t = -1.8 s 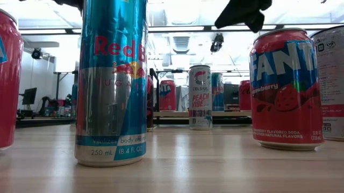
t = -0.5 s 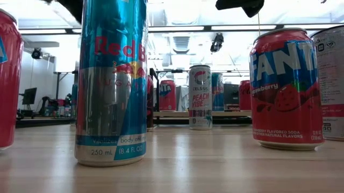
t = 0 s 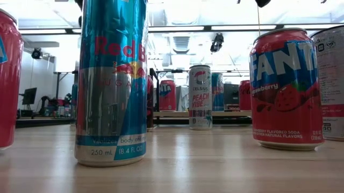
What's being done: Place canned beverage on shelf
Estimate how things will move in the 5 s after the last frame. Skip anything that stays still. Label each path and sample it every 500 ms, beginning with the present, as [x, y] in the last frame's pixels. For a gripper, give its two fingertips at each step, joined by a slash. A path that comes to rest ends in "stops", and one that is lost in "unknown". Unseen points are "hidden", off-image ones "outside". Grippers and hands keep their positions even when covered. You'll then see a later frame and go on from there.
robot's left gripper: [105, 52]/[110, 53] [102, 64]/[100, 64] [82, 70]/[90, 72] [78, 78]/[86, 81] [74, 85]/[82, 90] [81, 85]/[90, 90] [81, 82]/[91, 85] [79, 61]/[90, 53] [36, 47]/[42, 22] outside outside
robot's right gripper: outside outside outside outside outside outside outside [236, 1]/[236, 1] stops

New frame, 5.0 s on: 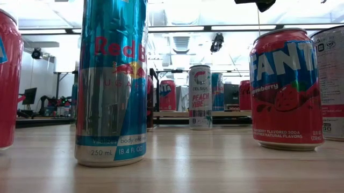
red Coca-Cola can: hidden hidden hidden hidden [5, 8] hidden [173, 1] [183, 5] [191, 6] [197, 5] [202, 4]
robot's right gripper: outside outside outside outside outside outside outside outside outside outside/[185, 11] outside/[184, 4]

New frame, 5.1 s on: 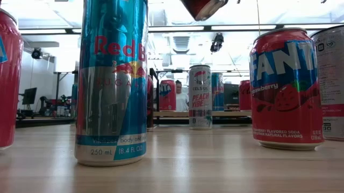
red Coca-Cola can: [203, 4] [212, 7] [219, 10] [208, 6] [202, 5] [202, 6] [185, 2] hidden hidden hidden [191, 2]
robot's right gripper: outside/[184, 3] outside/[195, 11] [205, 9]/[217, 14] outside/[203, 3] [183, 1]/[198, 4] [183, 2]/[199, 4] outside outside outside outside outside

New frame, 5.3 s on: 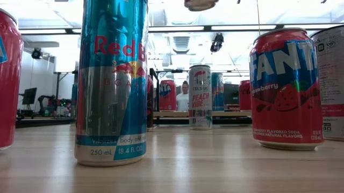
red Coca-Cola can: [200, 2] [198, 2] [199, 6] [199, 10] [221, 31] [234, 50] [241, 68] [241, 79] [240, 89] [241, 91] [242, 91]
robot's right gripper: outside outside outside outside [210, 26]/[221, 32] [237, 46]/[249, 52] [232, 62]/[246, 67] [230, 80]/[245, 82] [231, 86]/[247, 88] [232, 88]/[249, 90] [231, 86]/[251, 88]

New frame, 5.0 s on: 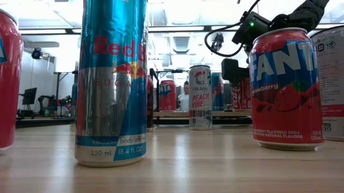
robot's right gripper: [231, 86]/[251, 88] [232, 70]/[251, 73] [217, 38]/[228, 47] [246, 50]/[247, 50] [264, 63]/[264, 63] [257, 68]/[258, 68] [248, 72]/[248, 72] [240, 70]/[240, 70] [239, 75]/[239, 75] [236, 73]/[236, 73] [242, 74]/[242, 74]

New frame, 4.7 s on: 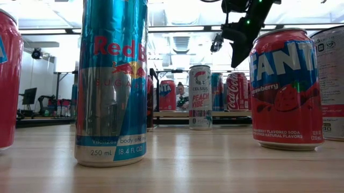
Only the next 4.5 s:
robot's right gripper: [233, 68]/[233, 68] [245, 76]/[245, 76] [238, 75]/[238, 75] [235, 73]/[235, 73] [246, 76]/[246, 76] [244, 77]/[244, 77] [242, 75]/[242, 75] [233, 73]/[233, 73] [235, 78]/[236, 78] [239, 75]/[239, 75]

